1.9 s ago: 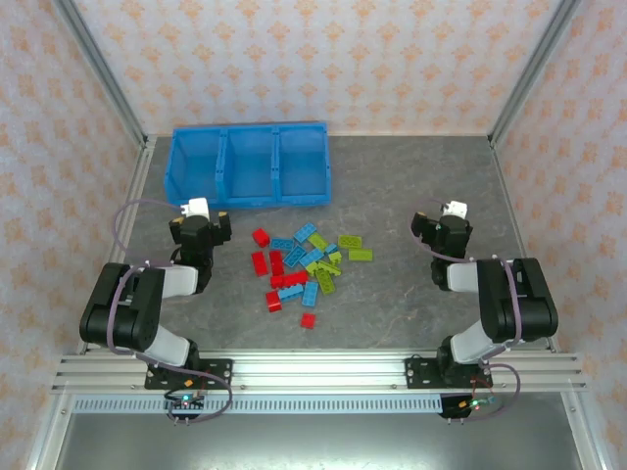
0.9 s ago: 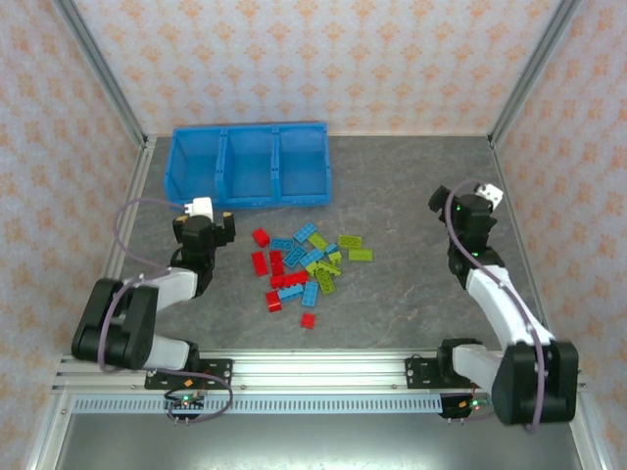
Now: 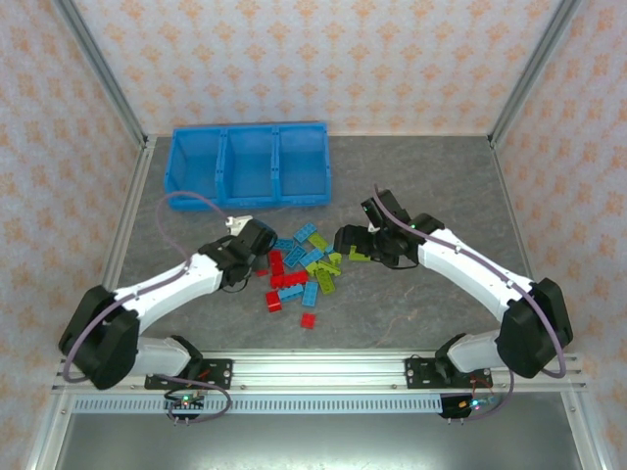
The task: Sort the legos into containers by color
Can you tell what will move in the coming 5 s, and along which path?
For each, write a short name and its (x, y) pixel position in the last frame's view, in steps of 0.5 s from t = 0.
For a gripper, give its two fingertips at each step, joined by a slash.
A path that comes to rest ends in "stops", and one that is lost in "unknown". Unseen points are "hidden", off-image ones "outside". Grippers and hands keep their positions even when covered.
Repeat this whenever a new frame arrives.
long red brick: (259, 262) hidden hidden hidden (201, 176) (202, 179) (204, 183) stops
robot's left gripper: (241, 254)/(259, 252) (247, 259)/(263, 257) (250, 260)/(257, 258) (200, 183)/(207, 180) (188, 163)/(196, 158) (192, 160)/(204, 153) (222, 206)/(243, 212) (220, 216)/(249, 227) (214, 216)/(243, 227) (212, 217)/(242, 228) (205, 217)/(236, 229)
robot's right gripper: (341, 246)/(374, 253) (343, 250)/(377, 257) (345, 249)/(378, 257) (345, 239)/(378, 249) (356, 233)/(389, 245) (358, 242)/(392, 254) (349, 252)/(382, 257) (349, 254)/(374, 257) (351, 256)/(368, 259) (356, 231)/(361, 232) (300, 153)/(305, 153)

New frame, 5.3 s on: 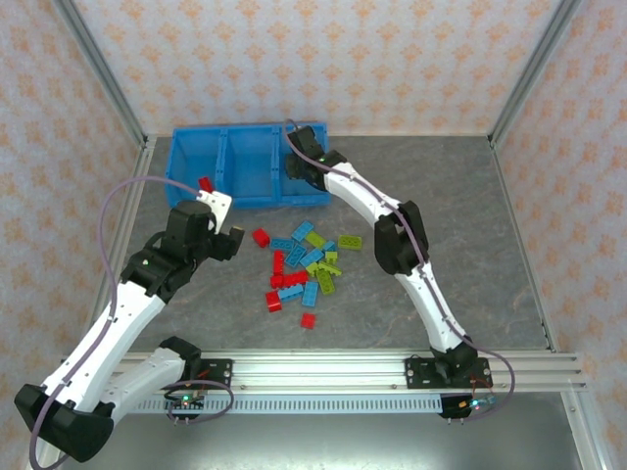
long green brick: (329, 268) (329, 268) (329, 268) (329, 268) hidden hidden (334, 280) stops
robot's left gripper: (202, 216)/(234, 229) (204, 220)/(238, 233) (232, 243)/(260, 241) (304, 266)/(325, 267) (318, 257)/(334, 259) (315, 262)/(332, 265) (324, 265)/(332, 266) (332, 226)/(341, 228) (323, 213)/(335, 217) (317, 226)/(335, 234) (298, 225)/(317, 227)
robot's right gripper: (291, 165)/(300, 165) (303, 157)/(318, 156) (356, 214)/(388, 215) (369, 215)/(403, 221) (374, 219)/(409, 226) (381, 225)/(415, 234) (388, 228)/(421, 239) (385, 217)/(421, 227) (399, 209)/(430, 232) (401, 196)/(433, 216) (392, 192)/(425, 209)

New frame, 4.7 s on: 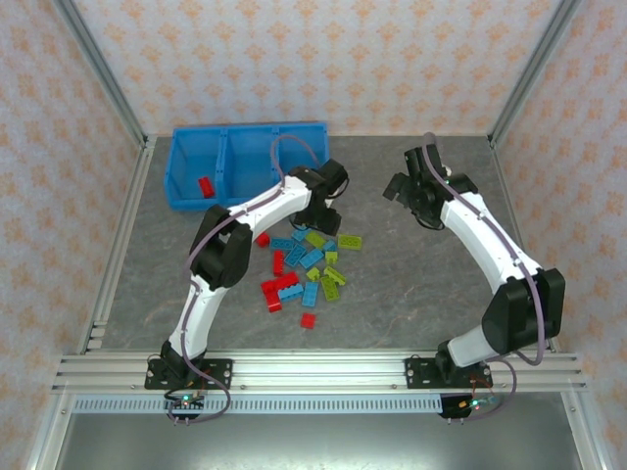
long blue brick: (303, 231) (303, 231) (303, 233) hidden hidden (243, 181) hidden hidden hidden hidden hidden
long green brick: (350, 242) (350, 242) (350, 242) (350, 242) (350, 242) (350, 242) (350, 242) (350, 243) hidden hidden (297, 181)
robot's left gripper: (308, 224)/(328, 231) (290, 229)/(313, 227) (297, 229)/(313, 229) (294, 218)/(303, 218) (232, 127)/(242, 124) (238, 145)/(253, 141) (255, 140)/(279, 141) (238, 179)/(272, 186) (232, 181)/(267, 188) (217, 176)/(253, 178) (214, 177)/(250, 180)
robot's right gripper: (396, 193)/(428, 211) (391, 197)/(424, 213) (390, 199)/(423, 213) (390, 197)/(423, 212) (387, 194)/(420, 209) (373, 201)/(406, 210) (344, 232)/(377, 235) (334, 237)/(365, 245) (339, 227)/(358, 232) (292, 146)/(308, 157) (282, 167)/(303, 180)

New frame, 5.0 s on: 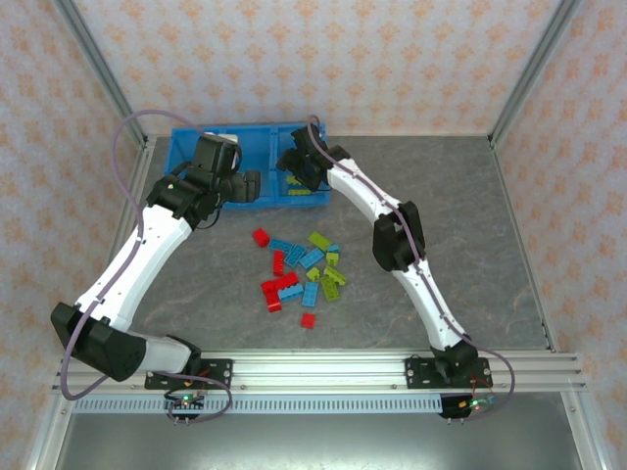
small red brick: (261, 237) (261, 237) (261, 237) (261, 239) (244, 217) (224, 192) (204, 167) stops
robot's left gripper: (213, 177)/(250, 179) (220, 190)/(250, 186) (248, 235)/(272, 225) (256, 238)/(264, 233) (210, 172)/(218, 167) (182, 155)/(191, 150) (179, 154)/(196, 143) (265, 237)/(285, 229) (257, 243)/(285, 235) (265, 248)/(284, 242) (270, 247)/(279, 243)
robot's right gripper: (282, 167)/(303, 180) (288, 131)/(305, 143) (333, 161)/(362, 175) (346, 164)/(375, 179) (346, 165)/(376, 179) (364, 186)/(397, 197) (362, 197)/(395, 202) (362, 212)/(395, 216) (365, 214)/(398, 219) stops

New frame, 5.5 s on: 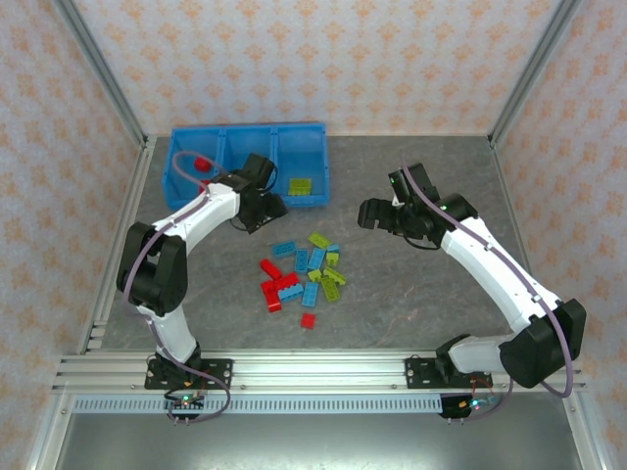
long blue brick: (283, 249) (281, 243) (278, 237) (276, 231) hidden hidden (250, 187) stops
long green brick: (319, 240) (319, 240) (319, 240) (319, 240) (319, 240) (319, 240) (319, 240) (320, 240) (313, 215) hidden (295, 154)
robot's left gripper: (262, 225)/(281, 215) (267, 243)/(296, 241) (266, 253)/(295, 248) (268, 244)/(287, 240) (227, 155)/(244, 145) (232, 156)/(258, 143) (239, 167)/(279, 173) (220, 210)/(259, 222) (219, 214)/(258, 224) (211, 224)/(251, 221) (221, 268)/(254, 250)
robot's right gripper: (366, 217)/(399, 223) (366, 217)/(399, 223) (366, 217)/(399, 223) (367, 217)/(400, 223) (368, 216)/(401, 222) (374, 226)/(407, 231) (326, 241)/(355, 234) (313, 242)/(332, 236) (310, 214)/(316, 212) (289, 130)/(298, 130) (279, 135)/(303, 133)

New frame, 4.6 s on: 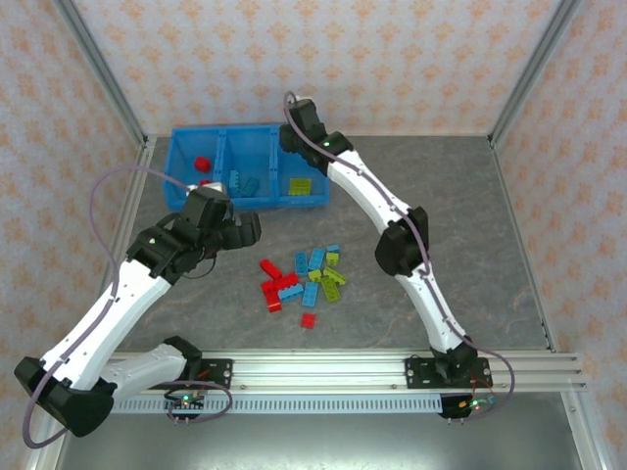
long red brick: (270, 268) (270, 268) (270, 268) (273, 269) (227, 182) hidden (191, 161) hidden hidden hidden hidden
small green brick: (332, 258) (332, 258) (332, 258) (332, 258) (332, 258) (332, 258) (332, 258) (332, 258) (332, 258) (330, 243) (304, 201)
robot's left gripper: (212, 229)/(251, 223) (222, 268)/(254, 249) (257, 272)/(284, 258) (270, 268)/(278, 264) (224, 181)/(229, 177) (192, 161)/(198, 157) (185, 153)/(197, 144) (224, 182)/(248, 184) (218, 196)/(246, 202) (213, 199)/(250, 207) (200, 198)/(240, 198)
robot's right gripper: (286, 133)/(297, 133) (279, 129)/(304, 127) (347, 205)/(385, 203) (357, 226)/(394, 223) (354, 224)/(391, 222) (351, 213)/(389, 213) (355, 216)/(392, 219) (333, 245)/(363, 243) (326, 253)/(346, 252) (328, 240)/(337, 239) (298, 197)/(306, 198)

